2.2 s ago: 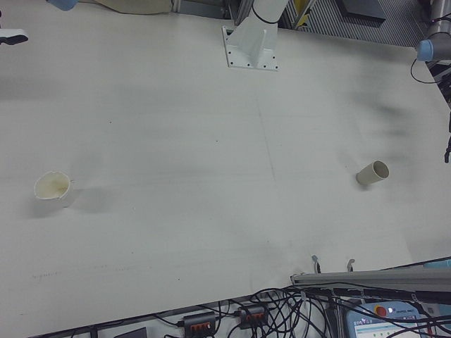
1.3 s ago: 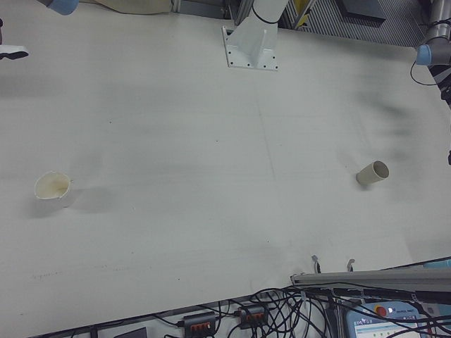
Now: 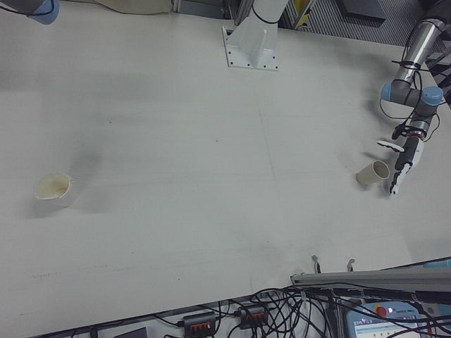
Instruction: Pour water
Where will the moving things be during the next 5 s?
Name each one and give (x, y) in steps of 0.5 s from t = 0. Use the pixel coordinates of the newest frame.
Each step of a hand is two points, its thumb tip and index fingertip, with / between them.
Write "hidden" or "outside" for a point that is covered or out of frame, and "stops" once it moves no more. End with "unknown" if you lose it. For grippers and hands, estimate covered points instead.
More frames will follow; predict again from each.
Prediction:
beige cylindrical cup: (372, 173) (371, 174) (369, 175) (369, 176) (371, 175) (375, 175) (379, 176) (383, 177) (386, 177) (389, 176) (392, 175)
left robot hand: outside outside outside outside outside outside outside (33, 161)/(1, 223) (44, 161)/(15, 220) (58, 162)/(34, 216) (73, 163)/(53, 211)
right robot hand: (378, 143)/(392, 193) (368, 148)/(380, 198) (358, 154)/(369, 202) (355, 157)/(362, 192) (359, 155)/(366, 183) (362, 160)/(370, 182) (365, 167)/(374, 183) (367, 174)/(377, 184) (370, 175)/(381, 183) (372, 174)/(384, 182) (375, 173)/(387, 181)

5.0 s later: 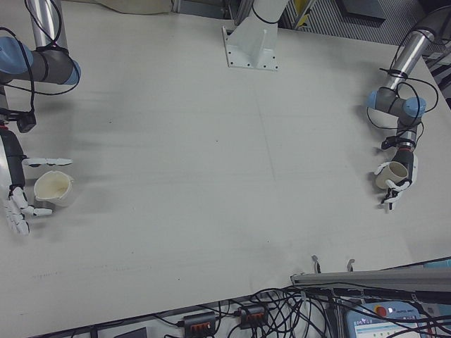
white paper cup with spout: (55, 189) (69, 188) (89, 172) (109, 156) (130, 139) hidden hidden hidden hidden (252, 116) hidden
beige cylindrical cup: (391, 175) (396, 173) (378, 167) (357, 161) (336, 155) hidden hidden hidden hidden (334, 154) (362, 155)
left robot hand: (72, 162)/(51, 212) (89, 175)/(69, 200) (106, 159)/(92, 180) (123, 140)/(115, 159) (140, 120)/(137, 138) (205, 117)/(216, 132) (282, 117)/(308, 129) (299, 113)/(329, 126) (280, 104)/(306, 123) (260, 96)/(283, 120) outside
right robot hand: (375, 173)/(387, 181) (380, 171)/(392, 179) (362, 165)/(372, 173) (342, 158)/(350, 166) (322, 151)/(328, 160) (310, 146)/(315, 156) (301, 143)/(305, 153) (303, 143)/(307, 153) (311, 145)/(316, 156) (320, 148)/(325, 158) (348, 150)/(354, 160)

